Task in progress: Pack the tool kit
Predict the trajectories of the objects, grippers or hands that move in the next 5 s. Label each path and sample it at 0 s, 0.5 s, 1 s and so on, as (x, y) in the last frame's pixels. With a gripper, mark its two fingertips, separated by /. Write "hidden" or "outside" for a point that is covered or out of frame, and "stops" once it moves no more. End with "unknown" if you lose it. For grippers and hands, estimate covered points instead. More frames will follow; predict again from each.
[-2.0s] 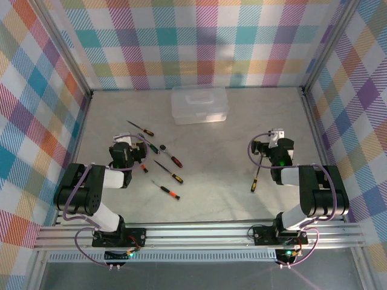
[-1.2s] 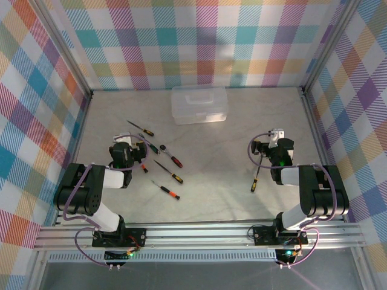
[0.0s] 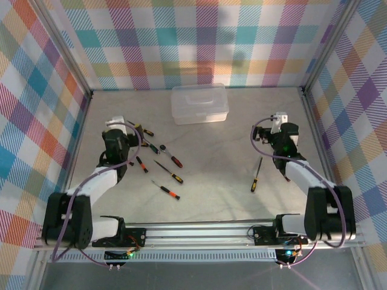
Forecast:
clear plastic toolbox: (200, 105) (200, 105) (200, 105) (209, 115) (217, 126) (218, 129) (218, 131) (216, 136) (214, 141) (214, 143) (215, 145)
robot's left gripper: (114, 129)/(136, 126) (126, 93)/(146, 88) (158, 96)/(175, 92) (175, 110)/(190, 109) (199, 143)/(215, 145) (194, 113)/(215, 116) (198, 126)/(215, 129) (192, 142)/(210, 144) (198, 120)/(218, 125) (197, 130)/(217, 136) (197, 132)/(216, 139)
robot's right gripper: (256, 126)/(277, 125) (266, 128)/(283, 141) (257, 139)/(274, 150) (256, 139)/(274, 150) (254, 136)/(271, 147) (239, 125)/(253, 133) (226, 128)/(236, 132) (225, 136)/(236, 140) (234, 136)/(248, 142) (232, 141)/(242, 148) (233, 140)/(243, 148)

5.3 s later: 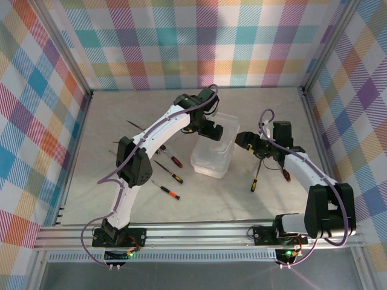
clear plastic toolbox: (215, 146) (214, 145) (212, 144) (211, 144) (210, 143) (208, 141) (206, 139) (205, 136) (211, 136) (221, 135) (224, 133)
robot's left gripper: (196, 131)/(216, 137) (197, 128)/(217, 135) (200, 135)/(219, 142) (197, 136)/(210, 138) (197, 136)/(210, 138) (194, 135)/(208, 137) (191, 136)/(205, 137) (188, 133)/(202, 134) (191, 130)/(205, 133) (205, 129)/(219, 128) (213, 128)/(224, 125)
robot's right gripper: (235, 140)/(246, 147) (238, 139)/(251, 147) (238, 141)/(250, 149) (232, 141)/(238, 151) (226, 141)/(229, 151) (224, 138)/(225, 147) (224, 131)/(224, 141) (229, 120)/(228, 129) (237, 116)/(238, 124) (239, 128)/(248, 137) (235, 121)/(242, 130)

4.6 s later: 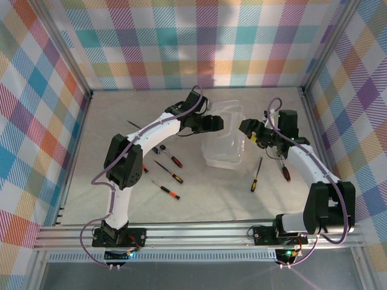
clear plastic toolbox: (223, 135) (224, 133) (225, 131) (230, 131) (232, 132) (229, 134) (224, 135) (222, 136) (214, 129) stops
robot's left gripper: (209, 130)/(222, 128) (212, 129)/(225, 125) (200, 124)/(214, 120) (198, 126)/(210, 120) (195, 130)/(206, 124) (196, 132)/(205, 125) (184, 129)/(194, 121) (188, 113)/(197, 104) (173, 116)/(181, 104) (163, 137)/(176, 131) (185, 160)/(200, 158)
robot's right gripper: (239, 127)/(248, 136) (234, 121)/(242, 129) (220, 115)/(228, 122) (207, 114)/(218, 120) (204, 116)/(216, 121) (253, 116)/(268, 121) (254, 136)/(263, 141) (251, 139)/(255, 142) (245, 136)/(248, 139) (255, 125)/(267, 132) (279, 153)/(292, 166)

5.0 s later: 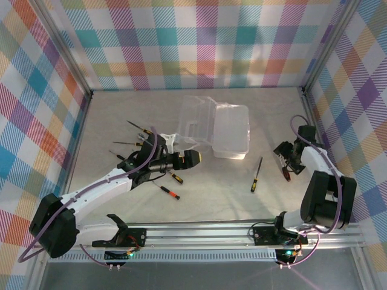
red-handled ratchet with silver head: (283, 166) (275, 164) (273, 163) (272, 161) (259, 150) (243, 138) (229, 129) (226, 134) stops
robot's left gripper: (185, 159)/(200, 158) (190, 161)/(204, 160) (191, 162)/(205, 161) (187, 161)/(202, 161) (180, 159)/(197, 158) (155, 156)/(175, 152) (151, 160)/(172, 156) (154, 161)/(175, 157) (147, 157)/(168, 151) (148, 149)/(157, 144) (150, 148)/(160, 142)
robot's right gripper: (279, 153)/(292, 167) (270, 160)/(277, 168) (267, 162)/(272, 168) (267, 163)/(269, 165) (265, 153)/(267, 154) (239, 129)/(241, 130) (227, 132)/(229, 132) (223, 134)/(228, 136) (232, 123)/(236, 124) (236, 146)/(241, 147) (238, 153)/(244, 154)

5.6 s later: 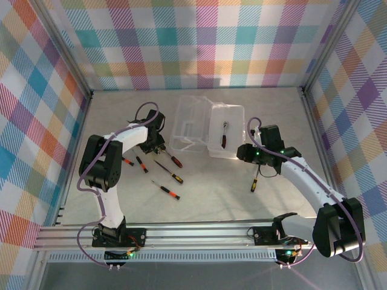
green-handled ratchet: (149, 144) (150, 144) hidden hidden (188, 142) (194, 142) (197, 143) (213, 138) (233, 127) (233, 135) (232, 135)
robot's left gripper: (149, 149)/(156, 145) (152, 148)/(155, 147) (150, 151)/(152, 150) (162, 147)/(165, 146) (181, 150)/(184, 151) (192, 151)/(195, 152) (193, 152)/(197, 153) (181, 144)/(196, 148) (155, 149)/(175, 150) (150, 151)/(171, 151) (151, 152)/(172, 152)
robot's right gripper: (238, 153)/(244, 154) (239, 152)/(244, 153) (239, 152)/(244, 153) (233, 147)/(239, 149) (208, 133)/(214, 135) (192, 137)/(198, 139) (192, 136)/(192, 137) (206, 133)/(207, 133) (232, 119)/(234, 119) (232, 129)/(233, 129) (231, 129)/(234, 130)

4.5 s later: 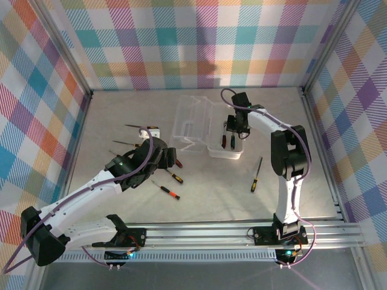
clear plastic toolbox: (209, 127) (209, 127) (209, 127) (212, 125) (217, 123) stops
red-handled ratchet with silver head: (224, 135) (224, 135) (223, 135) (226, 133) (229, 132) (231, 130) (231, 130) (231, 130) (231, 130) hidden hidden
red-handled ratchet with black head: (171, 156) (171, 156) (171, 156) (171, 156) (171, 156) (171, 156) (168, 158) (169, 159) (170, 155) (176, 154) (186, 154)
robot's left gripper: (150, 151)/(171, 151) (151, 152)/(172, 152) (157, 155)/(175, 155) (154, 156)/(164, 154) (166, 146)/(174, 145) (164, 156)/(174, 154) (166, 160)/(171, 159) (168, 160)/(170, 159) (168, 154)/(170, 154) (175, 154)/(177, 154) (186, 153)/(188, 153)
robot's right gripper: (232, 129)/(233, 129) (231, 129)/(234, 130) (231, 118)/(236, 119) (235, 132)/(240, 133) (239, 132)/(246, 133) (238, 133)/(247, 135) (238, 134)/(247, 136) (237, 135)/(246, 137) (236, 135)/(245, 137) (219, 137)/(226, 140) (194, 136)/(202, 139)

